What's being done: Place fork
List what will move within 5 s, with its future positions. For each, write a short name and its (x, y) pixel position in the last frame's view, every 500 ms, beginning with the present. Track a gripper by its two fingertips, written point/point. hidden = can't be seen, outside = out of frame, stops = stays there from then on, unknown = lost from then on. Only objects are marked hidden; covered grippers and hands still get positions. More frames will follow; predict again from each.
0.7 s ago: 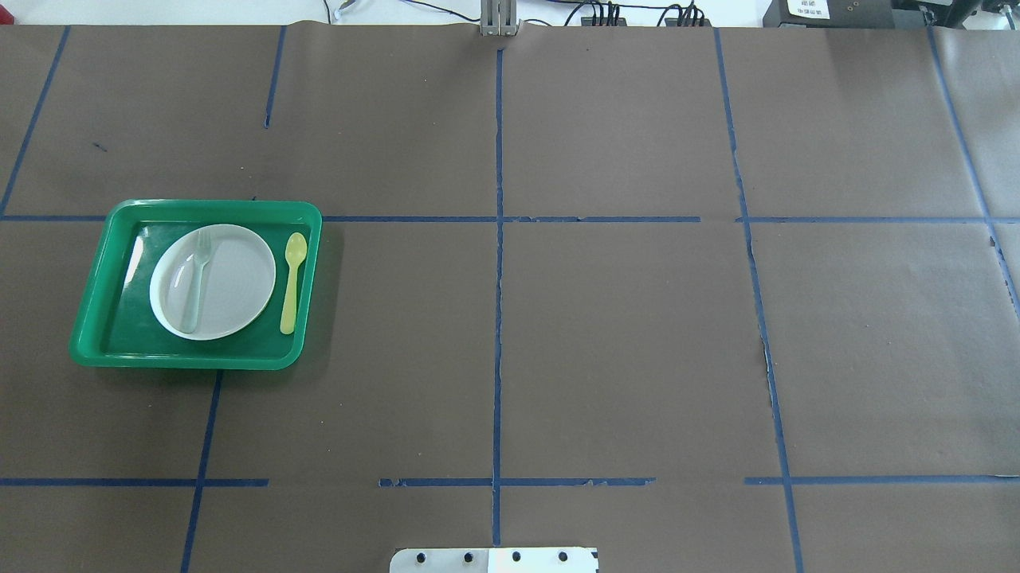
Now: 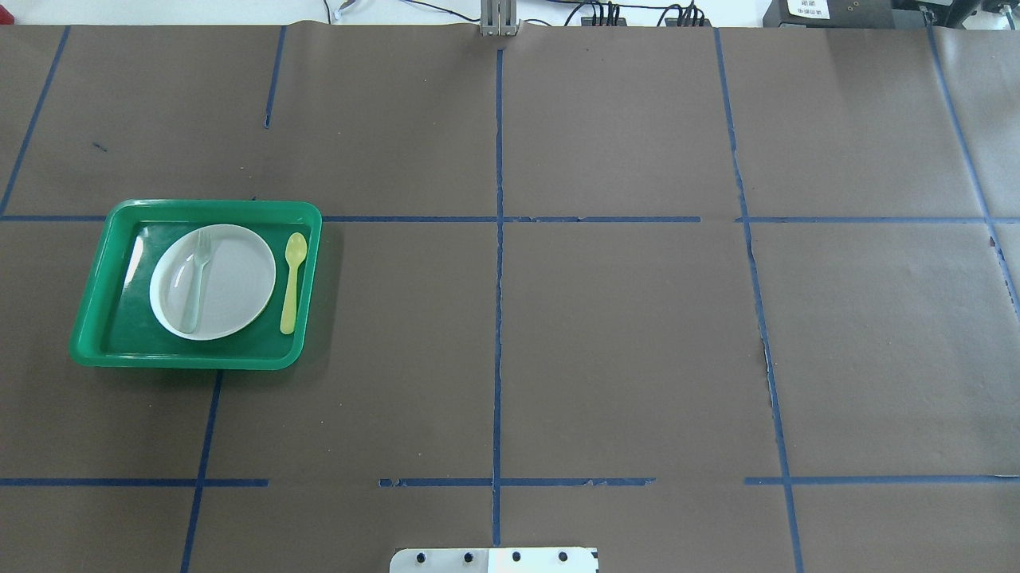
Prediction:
pale green plastic fork: (196, 280) (196, 280) (196, 280) (196, 280) (196, 280) (197, 280) (197, 279) (190, 269) (152, 259) (110, 266) (106, 273)
black robot gripper: outside (53, 199)/(6, 197) (139, 234)/(94, 233) (225, 283)/(180, 283) (226, 296)/(183, 294) (218, 297)/(189, 295) (209, 295)/(192, 294) (199, 287)/(184, 285) (160, 276)/(145, 275) (118, 282)/(103, 281) (114, 290)/(99, 289)

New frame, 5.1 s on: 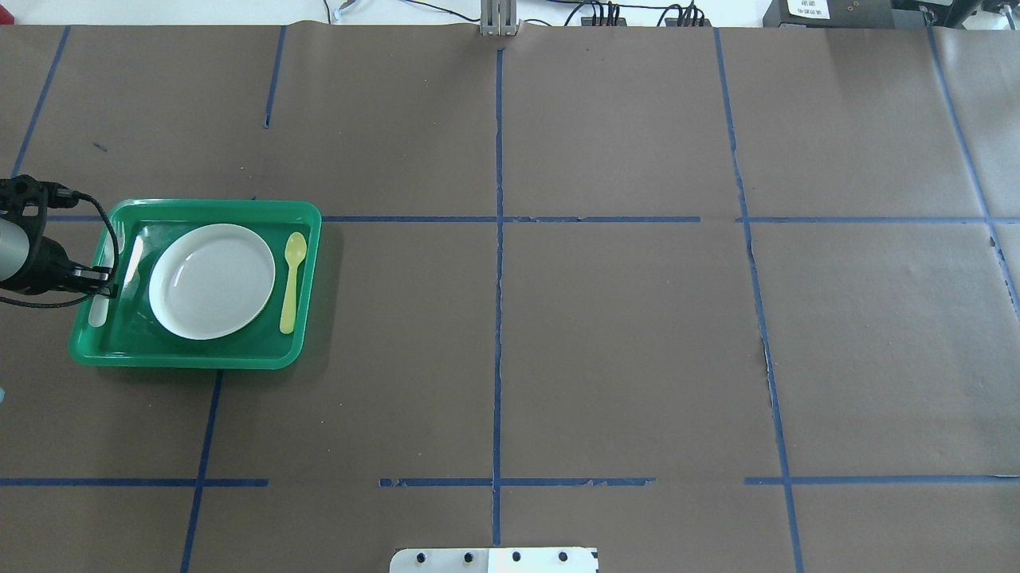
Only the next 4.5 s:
black robot gripper: (115, 291)/(100, 290) (119, 290)/(105, 288) (131, 287)/(102, 286) (138, 281)/(96, 279) outside outside outside outside outside outside

